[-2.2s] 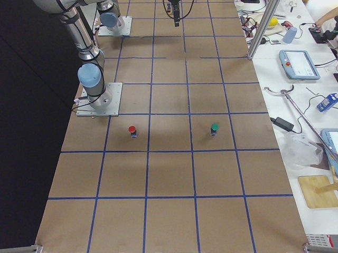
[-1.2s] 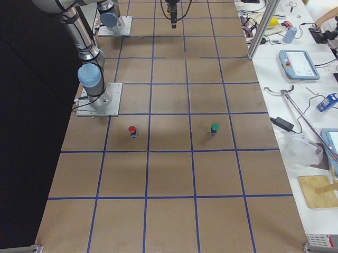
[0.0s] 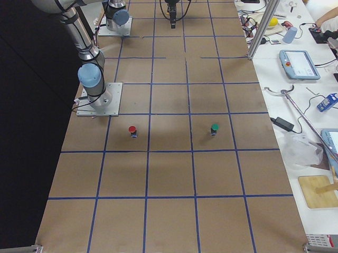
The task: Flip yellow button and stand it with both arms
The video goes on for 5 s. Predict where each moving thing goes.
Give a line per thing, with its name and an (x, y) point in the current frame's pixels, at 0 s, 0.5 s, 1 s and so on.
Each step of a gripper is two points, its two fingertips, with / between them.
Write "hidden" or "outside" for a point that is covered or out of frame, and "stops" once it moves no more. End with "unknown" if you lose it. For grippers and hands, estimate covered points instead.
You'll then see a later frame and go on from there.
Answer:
yellow push button: hidden hidden hidden hidden hidden hidden hidden (183, 4) (186, 4) (189, 3) (193, 3)
robot's left gripper: outside outside outside/(172, 5) (168, 4)/(170, 9) (168, 5)/(169, 9) (167, 4)/(168, 7) outside outside outside outside (187, 2)/outside
robot's right gripper: (173, 17)/(173, 28) (173, 17)/(173, 27) (174, 16)/(174, 27) (174, 16)/(174, 27) (174, 16)/(174, 27) (174, 16)/(174, 27) (174, 16)/(174, 27) (174, 16)/(174, 27) (176, 14)/(175, 26) (179, 7)/(173, 23) (188, 1)/(179, 17)

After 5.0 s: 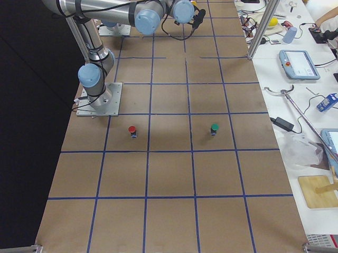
robot's left gripper: (187, 2)/outside (184, 1)/outside outside outside outside outside outside outside outside outside outside
robot's right gripper: (188, 0)/(180, 16) (196, 1)/(189, 18) outside/(183, 14) outside/(184, 10) outside/(187, 5) outside/(188, 5) outside/(187, 6) outside/(187, 6) outside/(187, 5) outside/(188, 4) (194, 2)/(191, 9)

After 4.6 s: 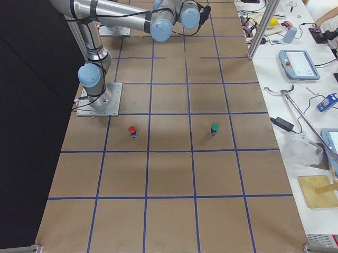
yellow push button: hidden hidden (184, 45) (182, 65) (179, 93) (178, 110) (176, 121) (176, 127) (174, 130) stops
robot's right gripper: outside/(188, 4) (195, 6)/(192, 13) (190, 34)/(188, 41) (178, 60)/(178, 66) (181, 84)/(183, 89) (177, 105)/(180, 110) (176, 116)/(179, 121) (174, 125)/(177, 130) (173, 126)/(176, 131) (170, 124)/(174, 132) (170, 119)/(175, 127)

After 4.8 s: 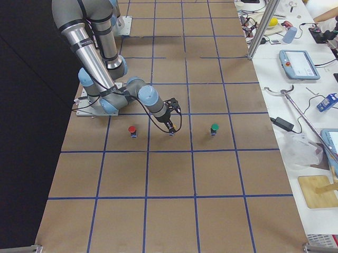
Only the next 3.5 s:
robot's right gripper: (169, 123)/(174, 131) (174, 112)/(178, 120) (187, 95)/(193, 103) (201, 72)/(208, 80) (194, 42)/(199, 49) (183, 25)/(184, 33) (181, 21)/(182, 31) (181, 22)/(182, 31)

